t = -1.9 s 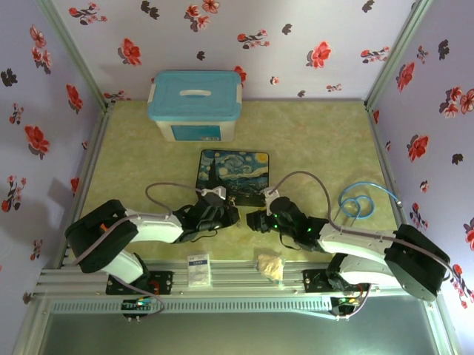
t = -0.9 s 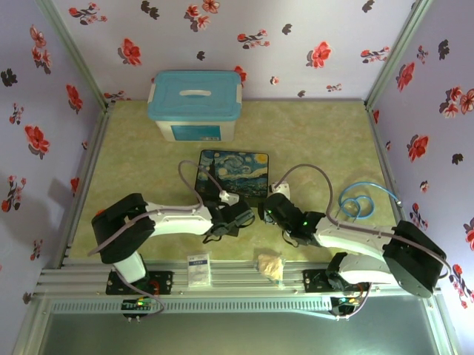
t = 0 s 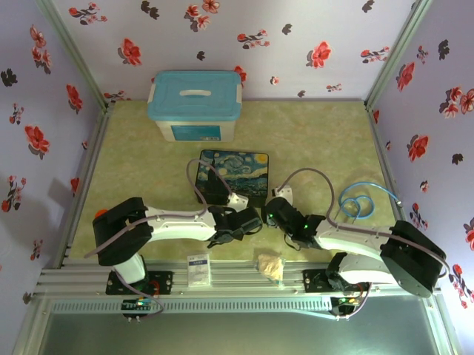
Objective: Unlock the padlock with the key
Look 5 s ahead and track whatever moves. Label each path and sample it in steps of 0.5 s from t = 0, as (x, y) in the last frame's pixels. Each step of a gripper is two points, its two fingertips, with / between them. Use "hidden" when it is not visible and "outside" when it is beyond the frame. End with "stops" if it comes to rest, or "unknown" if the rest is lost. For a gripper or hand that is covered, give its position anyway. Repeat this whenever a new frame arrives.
Starry Night tin box: (233, 177) (233, 177) (233, 177) (233, 177) (233, 177) (234, 177) (236, 176) (237, 174) (238, 172) stops
brass padlock: hidden (232, 216) (231, 216) (231, 216) (231, 216) (234, 214) (236, 212) (237, 210) (238, 207) (240, 205) (241, 204)
small metal key: hidden (229, 226) (228, 226) (228, 226) (228, 226) (230, 226) (232, 225) (231, 222) (233, 219) (235, 216) (236, 214)
robot's left gripper: (229, 220)/(236, 222) (216, 205)/(242, 211) (199, 206)/(222, 204) (201, 209)/(223, 206) (200, 210)/(222, 206) (192, 201)/(215, 196) (191, 180)/(214, 179) (201, 177)/(214, 177) stops
robot's right gripper: (267, 208)/(279, 207) (256, 210)/(279, 207) (236, 220)/(250, 215) (230, 219)/(239, 216) (229, 219)/(233, 217) (233, 217)/(235, 217) (235, 215)/(237, 216) (235, 211)/(236, 211) (237, 208)/(239, 209) (239, 205)/(240, 206) (241, 204)/(242, 204)

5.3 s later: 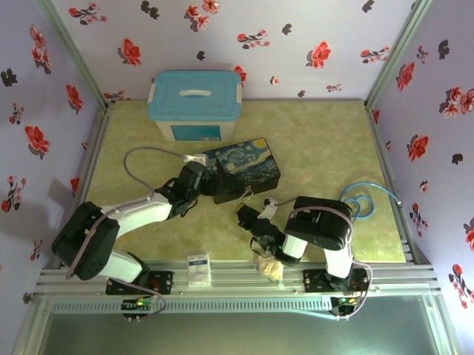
brass padlock: (242, 205) (244, 204) (244, 201) (247, 198) (253, 195) (258, 194) (262, 204) (266, 212) (273, 216) (281, 217) (289, 218)
small metal key: (236, 214) (236, 212) (235, 208) (238, 204) (244, 200) (250, 200) (253, 208) (257, 218) (265, 222) (276, 225) (288, 226)
robot's left gripper: (202, 176)/(216, 177) (203, 175)/(224, 174) (207, 173)/(223, 173) (207, 173)/(223, 173) (207, 173)/(223, 174) (206, 173)/(222, 173) (201, 173)/(219, 174) (190, 174)/(216, 177) (198, 192)/(223, 197) (198, 194)/(223, 197) (192, 191)/(217, 192)
robot's right gripper: (242, 205)/(243, 206) (243, 205)/(244, 205) (242, 201)/(242, 203) (245, 197)/(246, 198) (254, 194)/(254, 196) (258, 195)/(258, 196) (259, 202)/(260, 203) (261, 212)/(262, 213) (268, 216)/(270, 217) (276, 219)/(283, 221) (290, 221)/(296, 222)

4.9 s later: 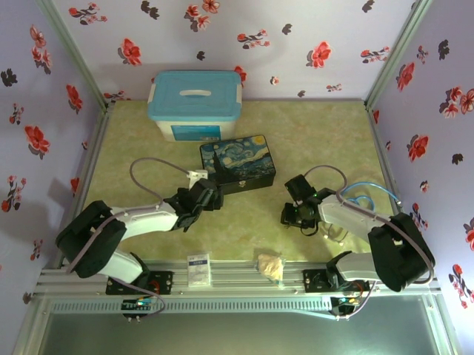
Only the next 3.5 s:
robot's left gripper: (192, 191)/(217, 192) (190, 190)/(214, 190) (190, 190)/(214, 191) (189, 189)/(214, 190) (182, 187)/(207, 187) (165, 179)/(192, 177) (121, 178)/(149, 173) (117, 173)/(142, 166)
robot's right gripper: (287, 220)/(295, 222) (293, 219)/(300, 219) (295, 218)/(298, 218) (288, 218)/(293, 216) (278, 212)/(289, 211) (293, 179)/(321, 184) (322, 171)/(349, 177) (321, 167)/(347, 173)

